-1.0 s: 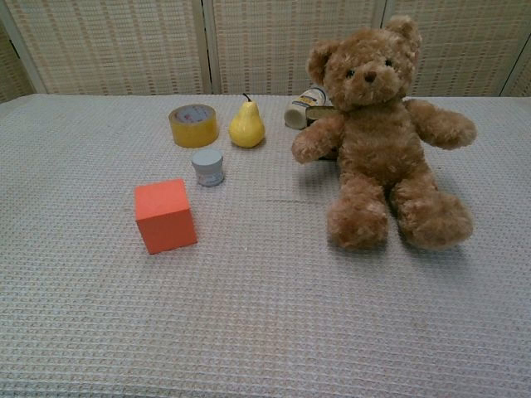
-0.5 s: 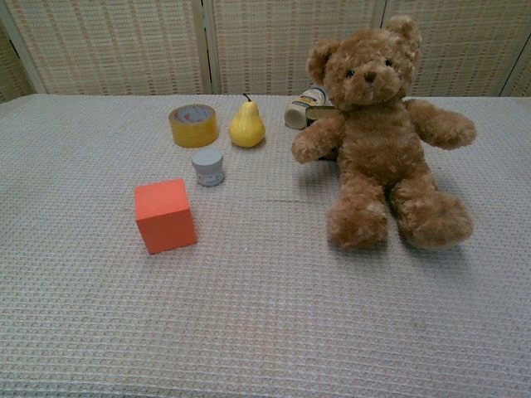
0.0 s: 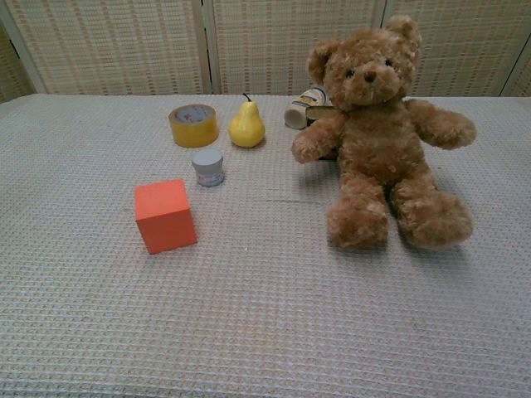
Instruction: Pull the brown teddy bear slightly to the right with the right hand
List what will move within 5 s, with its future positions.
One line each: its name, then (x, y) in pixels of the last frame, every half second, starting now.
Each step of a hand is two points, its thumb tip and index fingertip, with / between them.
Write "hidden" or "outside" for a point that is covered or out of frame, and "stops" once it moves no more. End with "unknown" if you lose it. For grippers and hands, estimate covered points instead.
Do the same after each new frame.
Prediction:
brown teddy bear: (384, 139) (384, 139) (384, 139) (384, 139) (382, 139) (384, 140) (387, 138) (400, 138) (399, 137) (390, 138) (395, 137)
black and silver robot hand: outside (503, 144)/(485, 86) (472, 144)/(457, 91) (460, 151)/(448, 106) (454, 146)/(448, 111) (453, 146)/(451, 114) (464, 133)/(460, 102) (466, 147)/(466, 115) (468, 143)/(468, 112) (454, 147)/(441, 100) outside

